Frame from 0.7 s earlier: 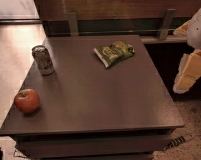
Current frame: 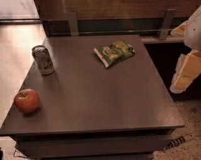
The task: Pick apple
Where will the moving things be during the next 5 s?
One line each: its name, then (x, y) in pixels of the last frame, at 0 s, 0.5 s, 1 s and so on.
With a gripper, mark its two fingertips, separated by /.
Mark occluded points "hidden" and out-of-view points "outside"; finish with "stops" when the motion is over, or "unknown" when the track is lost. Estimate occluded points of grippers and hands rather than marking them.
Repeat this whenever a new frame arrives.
robot gripper: (174, 91)/(172, 33) (153, 97)/(151, 43) (132, 103)/(131, 52) (116, 107)/(115, 59) (110, 107)/(111, 59) (95, 104)/(101, 58) (75, 103)/(84, 58) (60, 107)/(69, 63) (46, 110)/(57, 67) (32, 115)/(44, 70) (25, 122)/(37, 74)

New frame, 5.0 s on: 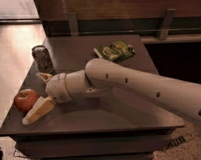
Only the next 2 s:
red apple: (27, 101) (26, 102) (25, 102) (25, 99) (27, 87)
robot gripper: (25, 122)/(37, 74) (22, 119)/(32, 80) (19, 116)/(26, 86) (17, 110)/(23, 86) (19, 98)/(25, 74)

